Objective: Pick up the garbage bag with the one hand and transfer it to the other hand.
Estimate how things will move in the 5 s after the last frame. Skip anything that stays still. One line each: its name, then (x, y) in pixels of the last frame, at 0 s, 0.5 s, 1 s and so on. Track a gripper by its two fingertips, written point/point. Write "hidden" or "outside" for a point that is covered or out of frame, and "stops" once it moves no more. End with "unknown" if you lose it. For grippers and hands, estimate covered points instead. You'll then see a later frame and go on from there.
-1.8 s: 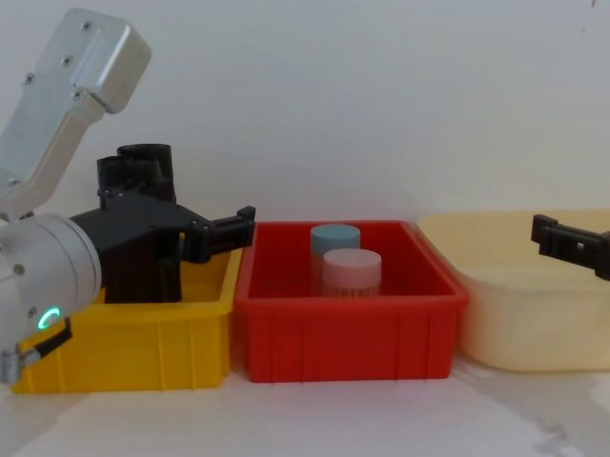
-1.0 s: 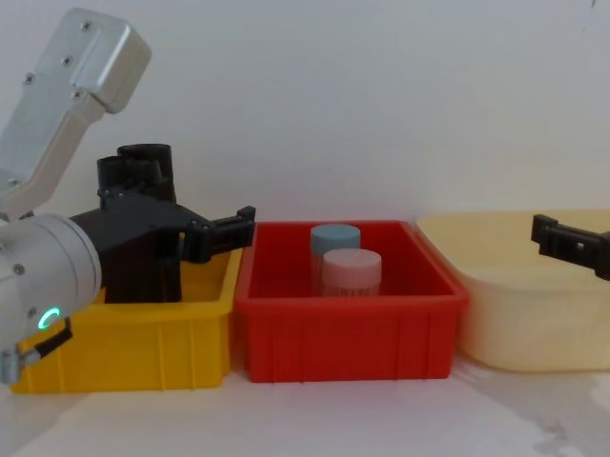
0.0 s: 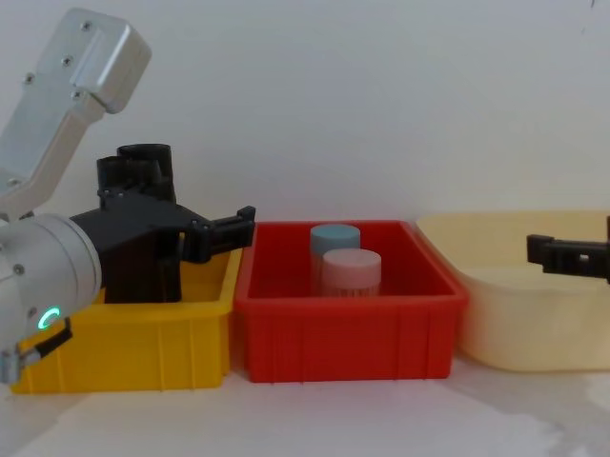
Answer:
pink-lidded toothpick jar: (351, 298) (351, 298) (351, 298) (351, 298) (351, 298) (351, 298) (351, 298) (364, 275) (426, 187) (498, 137) (557, 180)
robot's right gripper: (534, 247)/outside (482, 236)/(549, 205) (422, 244)/(484, 210) (374, 256)/(434, 221) (330, 270)/(389, 234) (313, 279)/(369, 245) (315, 276)/(358, 251) (325, 258)/(363, 236) (382, 153)/(421, 133) (476, 86)/(518, 65) (520, 147)/(561, 125)

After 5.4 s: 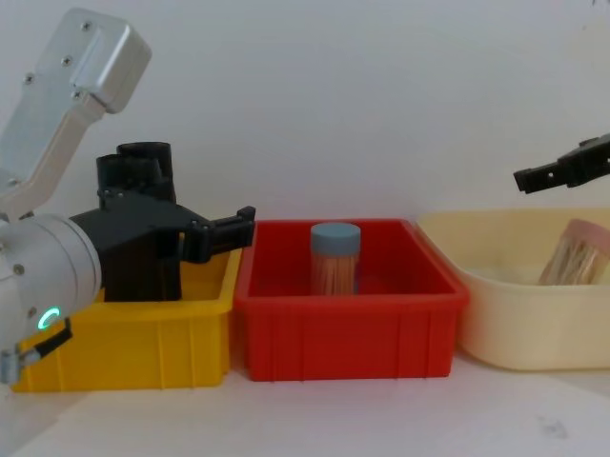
black garbage bag roll: (133, 255) (133, 255) (133, 255) (133, 255) (133, 255) (133, 255) (136, 255) (150, 253) (175, 254) (187, 253) (184, 205)
robot's left gripper: (174, 182)/(254, 212) (176, 182)/(256, 212) (192, 202)/(271, 230) (157, 211)/(240, 234) (89, 196)/(176, 215) (65, 190)/(150, 205) (89, 197)/(166, 209) (148, 226)/(215, 232) (184, 239)/(229, 241) (195, 242)/(231, 244) (191, 197)/(222, 200)
robot's right gripper: (519, 182)/(579, 149) (522, 194)/(582, 161) (523, 198)/(583, 165) stops

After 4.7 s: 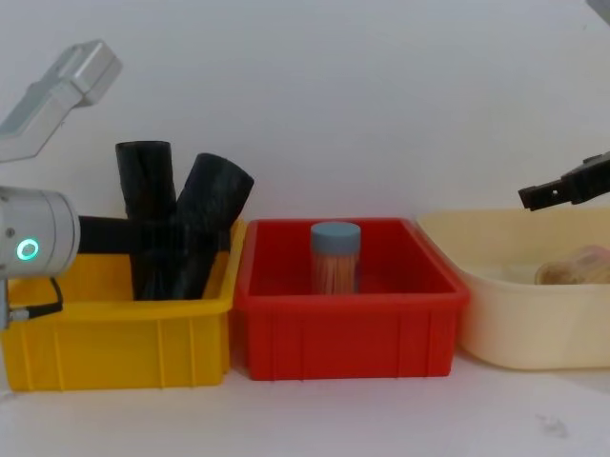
black garbage bag roll: (188, 252) (182, 173) (215, 94) (297, 85) (379, 75) (412, 70) (421, 69) (423, 73) (420, 79) stops
robot's left gripper: (195, 235)/(229, 237) (186, 158)/(216, 160) (217, 81)/(246, 79) (310, 73)/(337, 68) (390, 68)/(416, 59) (416, 64)/(443, 54) (424, 63)/(450, 53) (424, 66)/(451, 57) (421, 75)/(448, 67) stops
robot's right gripper: (524, 199)/(583, 166) (524, 199)/(583, 166) (524, 199)/(583, 166) (524, 199)/(584, 166) (524, 197)/(584, 164) (535, 166)/(599, 134) (551, 104)/outside (539, 52)/(608, 31) (525, 28)/(590, 11) (495, 38)/(553, 26) (459, 40)/(514, 38)

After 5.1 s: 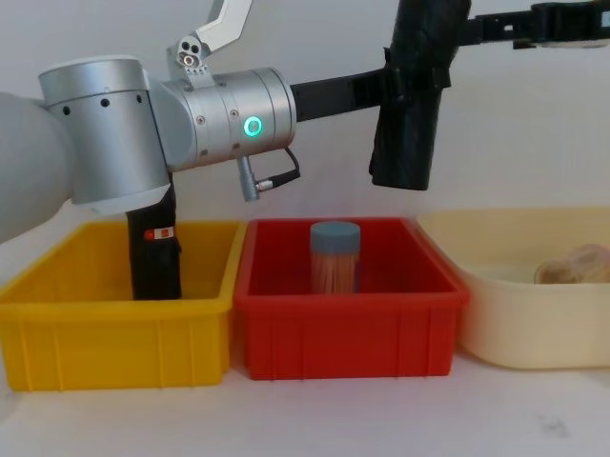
black garbage bag roll: (417, 81) (417, 81) (417, 81) (417, 81) (417, 81) (416, 81) (416, 81) (416, 81) (417, 78) (442, 83) (492, 149)
robot's left gripper: (418, 74)/(445, 67) (418, 74)/(445, 67) (418, 74)/(445, 67) (418, 74)/(445, 67) (418, 74)/(445, 67) (418, 74)/(445, 67) (418, 74)/(445, 67) (418, 74)/(445, 67) (410, 76)/(456, 64) (402, 78)/(463, 63) (402, 78)/(463, 63)
robot's right gripper: (456, 37)/(510, 36) (442, 6)/(493, 17) outside/(467, 14) (403, 10)/(451, 29) (385, 11)/(432, 32) (368, 14)/(410, 33) (372, 18)/(397, 30) (370, 18)/(396, 29) (374, 15)/(400, 26) (397, 22)/(425, 30) (458, 71)/(489, 70)

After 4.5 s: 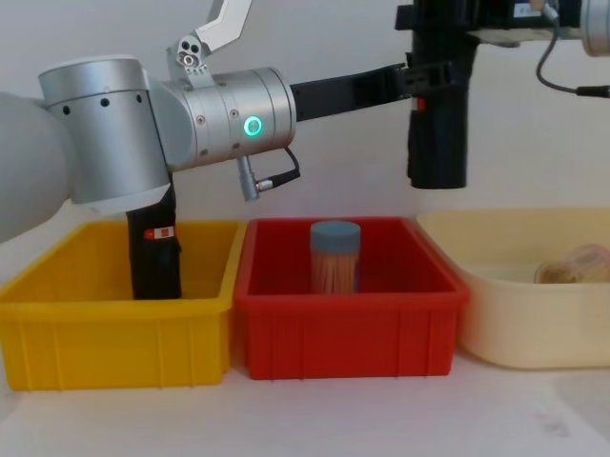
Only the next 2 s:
black garbage bag roll: (442, 83) (492, 149) (542, 216) (579, 257) (606, 284)
robot's right gripper: (397, 22)/(425, 30) (458, 71)/(489, 70) (507, 145)/(554, 129) (530, 172)/(588, 146) (539, 188)/(597, 160)

